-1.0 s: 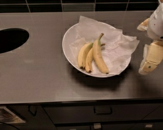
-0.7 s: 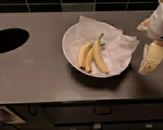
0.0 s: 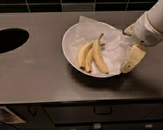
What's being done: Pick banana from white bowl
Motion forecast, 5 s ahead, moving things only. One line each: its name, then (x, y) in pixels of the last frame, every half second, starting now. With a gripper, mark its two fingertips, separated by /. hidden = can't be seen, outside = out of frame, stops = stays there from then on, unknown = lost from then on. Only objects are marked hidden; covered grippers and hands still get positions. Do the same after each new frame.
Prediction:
robot gripper: (123, 71)/(125, 31) (120, 70)/(125, 31) (112, 67)/(124, 33) (106, 64)/(123, 35) (104, 64)/(121, 35) (98, 63)/(115, 37) (96, 62)/(111, 38) (95, 61)/(110, 40) (94, 60)/(110, 41) (92, 61)/(108, 42) (91, 62)/(107, 44)

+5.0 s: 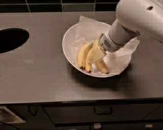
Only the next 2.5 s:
robot gripper: (91, 62)/(107, 44) (91, 62)/(107, 47) (92, 62)/(106, 48) (94, 61)/(105, 50) (95, 61)/(104, 51) (95, 61)/(103, 53)

